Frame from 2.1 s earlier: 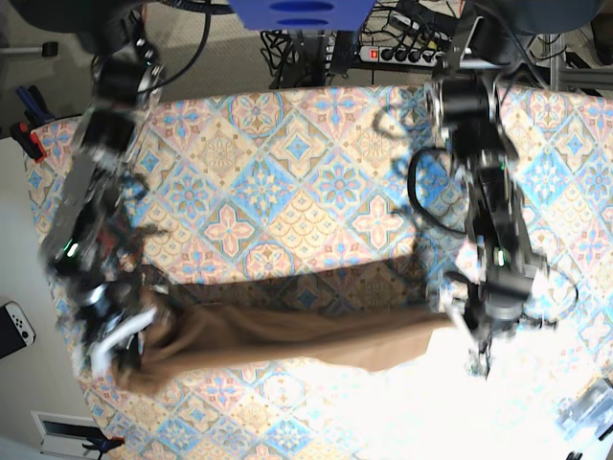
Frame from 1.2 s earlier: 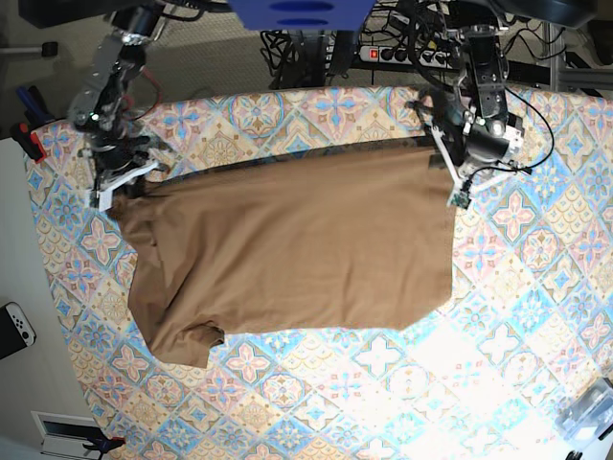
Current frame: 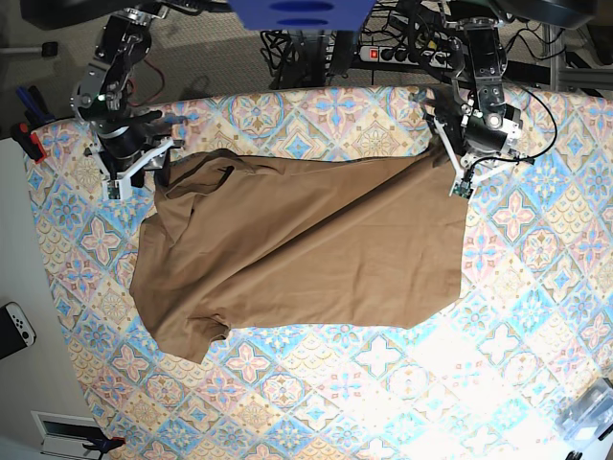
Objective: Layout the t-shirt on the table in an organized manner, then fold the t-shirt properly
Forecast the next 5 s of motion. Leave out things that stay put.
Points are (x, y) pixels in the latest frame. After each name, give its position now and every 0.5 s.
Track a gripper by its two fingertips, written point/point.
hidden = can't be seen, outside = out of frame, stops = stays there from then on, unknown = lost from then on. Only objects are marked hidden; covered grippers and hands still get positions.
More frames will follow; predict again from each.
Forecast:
brown t-shirt: (295, 246) (295, 246) (295, 246) (295, 246) (295, 246) (293, 238) (290, 230) stops
robot's right gripper: (162, 171)/(142, 170) (177, 178)/(157, 179) (177, 182)/(157, 182) (180, 171)/(162, 170) (187, 172)/(186, 172) (181, 130)/(181, 130) (166, 106)/(166, 106) (178, 100)/(158, 99) (153, 123)/(133, 120) (152, 118)/(136, 112) (154, 112)/(138, 106)

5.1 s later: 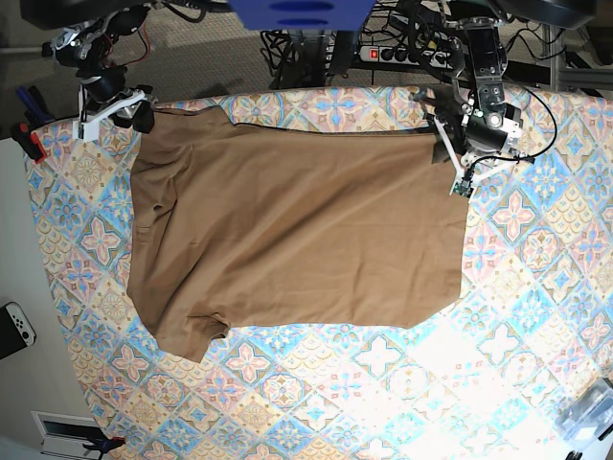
brown t-shirt: (289, 229) (289, 229) (282, 211) (275, 198) (274, 203) (275, 213) (277, 222) (281, 229) stops
robot's left gripper: (470, 161)/(469, 160) (470, 160)/(469, 160) (469, 146)/(468, 145) (456, 141)/(455, 140) (464, 159)/(462, 159) (466, 184)/(464, 184) (473, 199)/(472, 199) (479, 228)/(478, 227) (470, 224)/(468, 223) (466, 227)/(464, 227) (477, 250)/(446, 240)
robot's right gripper: (154, 112)/(138, 106) (181, 120)/(162, 118) (134, 91)/(133, 91) (131, 89)/(131, 89) (136, 94)/(135, 94) (132, 122)/(131, 122) (136, 153)/(135, 153) (136, 175)/(135, 175) (147, 184)/(147, 184) (155, 180)/(154, 180) (145, 198)/(119, 196)

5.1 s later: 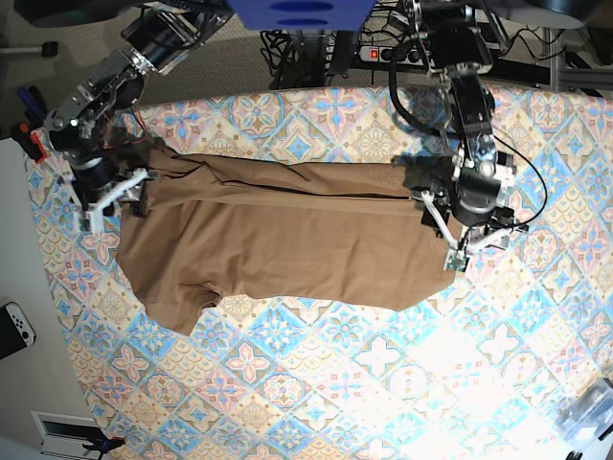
brown t-shirt: (282, 232) (282, 232) (282, 232) (282, 232) (282, 232) (282, 232) (296, 223) (296, 219) (291, 216) stops
robot's left gripper: (476, 252)/(444, 241) (466, 229)/(434, 218) (461, 229)/(430, 216) (504, 198)/(474, 192) (485, 195)/(458, 191) (453, 196)/(451, 196) (483, 166)/(482, 166) (485, 160)/(483, 159) (506, 161)/(479, 154) (513, 169)/(485, 160) (513, 169)/(485, 161)
robot's right gripper: (138, 198)/(114, 195) (118, 156)/(98, 147) (140, 164)/(121, 155) (152, 165)/(133, 158) (153, 162)/(134, 155) (145, 156)/(144, 156) (136, 157)/(135, 157) (127, 153)/(126, 153) (117, 152)/(95, 148) (103, 171)/(78, 168) (108, 151)/(82, 151)

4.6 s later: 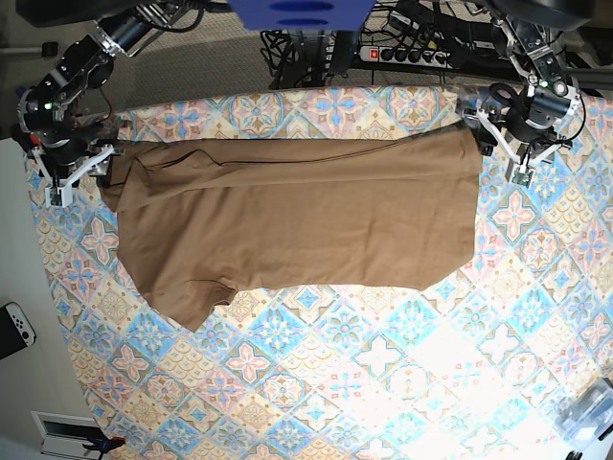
brown t-shirt: (290, 216) (290, 216) (290, 216) (290, 216) (290, 216) (293, 216) (297, 214) stops
robot's left gripper: (513, 169)/(485, 161) (513, 169)/(485, 161) (515, 234)/(485, 226) (507, 245)/(478, 236) (510, 244)/(480, 235) (509, 244)/(480, 234) (507, 240)/(478, 231) stops
robot's right gripper: (104, 170)/(79, 167) (104, 154)/(78, 153) (103, 220)/(76, 220) (153, 264)/(129, 265) (151, 288)/(130, 286) (154, 267)/(133, 269) (138, 255)/(136, 256) (146, 215)/(144, 215) (145, 230)/(115, 239) (157, 244)/(127, 249) (156, 285)/(129, 288)

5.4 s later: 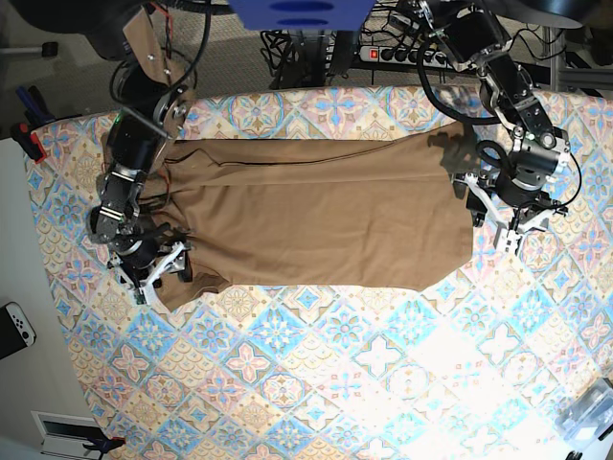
robot's left gripper: (506, 240)/(477, 231) (507, 239)/(478, 230) (507, 239)/(478, 230) (506, 239)/(478, 230) (507, 240)/(478, 231) (507, 266)/(479, 258) (488, 289)/(464, 279) (467, 274)/(447, 266) (449, 254)/(447, 253) (437, 221)/(435, 219) (432, 253)/(425, 249)
robot's right gripper: (182, 261)/(157, 265) (172, 264)/(146, 268) (143, 268)/(119, 267) (152, 272)/(129, 271) (177, 273)/(153, 277) (177, 272)/(152, 276) (177, 267)/(153, 271) stops

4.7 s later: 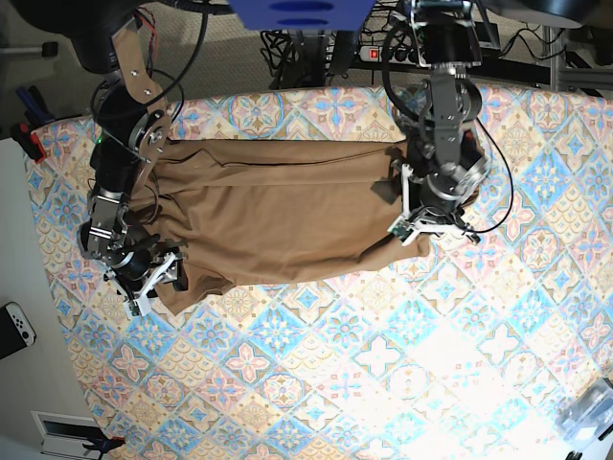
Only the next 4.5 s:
brown t-shirt: (287, 213) (287, 213) (287, 213) (286, 213) (285, 213) (284, 213) (285, 213) (289, 213) (297, 213) (301, 214)
robot's left gripper: (423, 235)/(417, 229) (429, 231)/(422, 226) (398, 223)/(392, 218) (462, 262)/(460, 261) (465, 241)/(438, 232) (437, 237)/(421, 230) (425, 234)/(424, 233) (445, 257)/(444, 256) (477, 276)/(476, 276) (483, 263)/(482, 263)
robot's right gripper: (177, 266)/(152, 270) (177, 266)/(152, 270) (177, 266)/(152, 270) (177, 265)/(152, 269) (177, 265)/(152, 269) (177, 265)/(152, 269) (177, 265)/(152, 269) (177, 265)/(152, 269) (169, 266)/(155, 268) (152, 264)/(151, 264)

